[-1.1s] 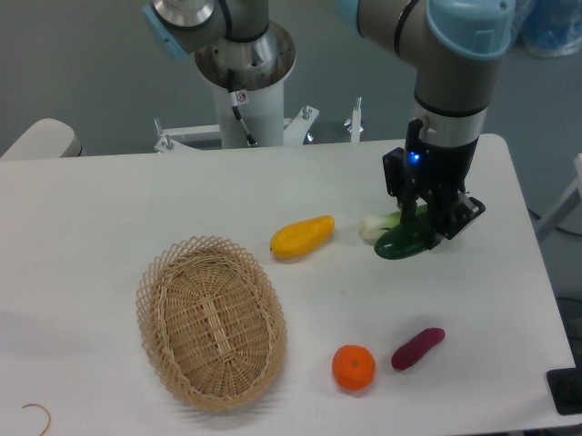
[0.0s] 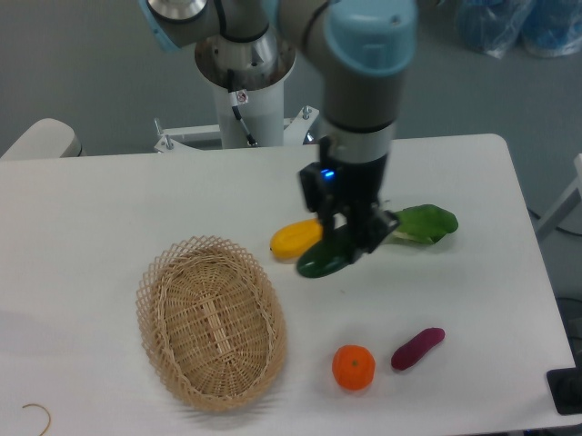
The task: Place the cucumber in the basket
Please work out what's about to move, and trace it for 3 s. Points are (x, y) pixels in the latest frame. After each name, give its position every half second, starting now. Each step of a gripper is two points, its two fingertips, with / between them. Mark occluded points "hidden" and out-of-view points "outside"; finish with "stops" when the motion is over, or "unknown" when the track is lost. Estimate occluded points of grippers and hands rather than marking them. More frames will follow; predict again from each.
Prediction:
dark green cucumber: (337, 253) (241, 284) (209, 301) (209, 307) (210, 309) (211, 318) (209, 320)
gripper: (352, 255)/(334, 242) (251, 284)/(232, 274) (209, 315)/(192, 308) (217, 318)/(203, 310) (217, 321)/(201, 312) (228, 334)/(187, 314) (294, 325)/(244, 307)

